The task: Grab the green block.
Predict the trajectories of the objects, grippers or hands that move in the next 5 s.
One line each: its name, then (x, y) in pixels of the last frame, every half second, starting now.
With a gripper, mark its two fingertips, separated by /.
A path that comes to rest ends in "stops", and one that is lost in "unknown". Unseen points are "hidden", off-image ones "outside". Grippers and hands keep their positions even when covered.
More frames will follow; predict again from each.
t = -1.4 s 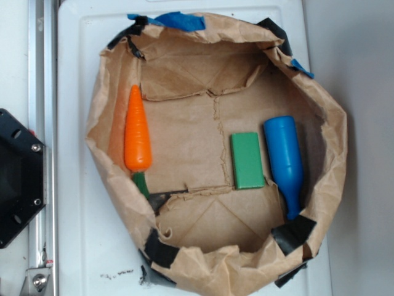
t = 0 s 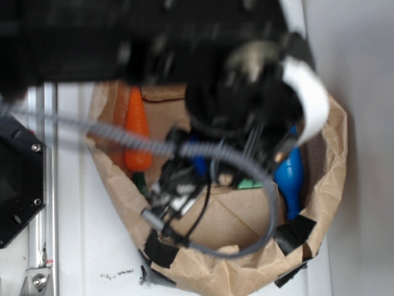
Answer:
blue plastic bottle: (285, 162) (285, 162) (285, 162) (285, 162) (285, 162) (290, 163) (297, 163) (304, 164) stops
robot's right gripper: (232, 135)/(189, 192) (240, 129)/(193, 184) (255, 130)/(201, 162) (255, 147)/(198, 163) (261, 148)/(206, 165) (264, 161)/(210, 174) (254, 161)/(201, 171) (269, 160)/(217, 172) (269, 161)/(218, 174) (264, 161)/(221, 171) (262, 160)/(226, 169)

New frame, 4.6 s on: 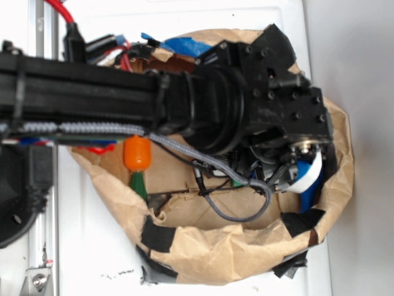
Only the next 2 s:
green block: (247, 160) (246, 160) (223, 137) (192, 99) (180, 102)
blue plastic bottle: (307, 165) (306, 165) (276, 160) stops
robot's right gripper: (263, 161)/(224, 170) (262, 161)/(226, 169) (246, 134)/(207, 153) (213, 73)/(184, 119) (193, 91)/(180, 145)

